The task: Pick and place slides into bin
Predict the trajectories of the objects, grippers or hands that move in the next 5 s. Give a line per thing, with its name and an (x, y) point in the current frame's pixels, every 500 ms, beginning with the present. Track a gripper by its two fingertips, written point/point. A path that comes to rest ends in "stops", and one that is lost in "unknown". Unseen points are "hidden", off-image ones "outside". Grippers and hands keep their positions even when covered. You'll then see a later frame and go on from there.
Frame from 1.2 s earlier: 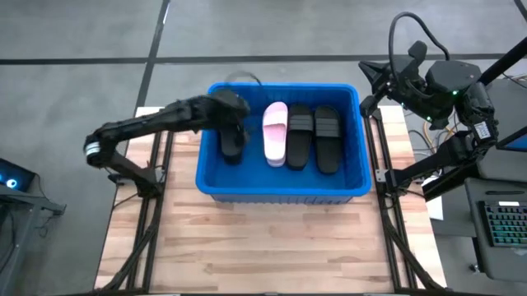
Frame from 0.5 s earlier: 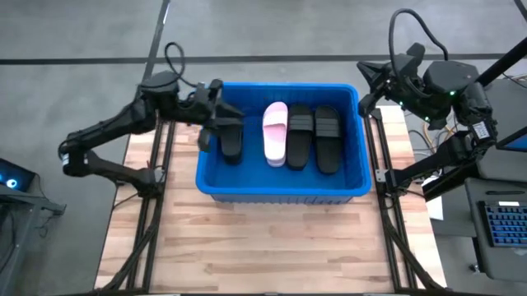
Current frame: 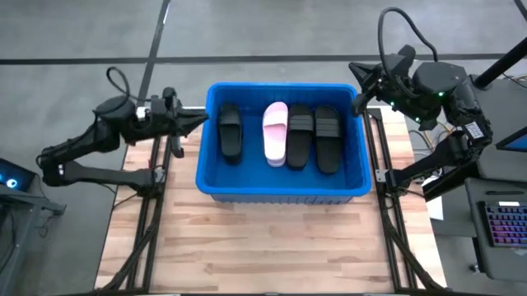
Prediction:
robot's left gripper: (209, 115)/(209, 115) (202, 144)/(202, 144) (171, 135)/(171, 135) (195, 151)/(195, 151) (199, 161)/(199, 161) stops
robot's right gripper: (349, 64)/(349, 64) (340, 69)/(340, 69) (328, 74)/(328, 74) (330, 74)/(330, 74) (328, 77)/(328, 77) (290, 125)/(290, 125) (305, 138)/(305, 138) (338, 141)/(338, 141) (349, 146)/(349, 146) (349, 153)/(349, 153) (350, 152)/(350, 152)

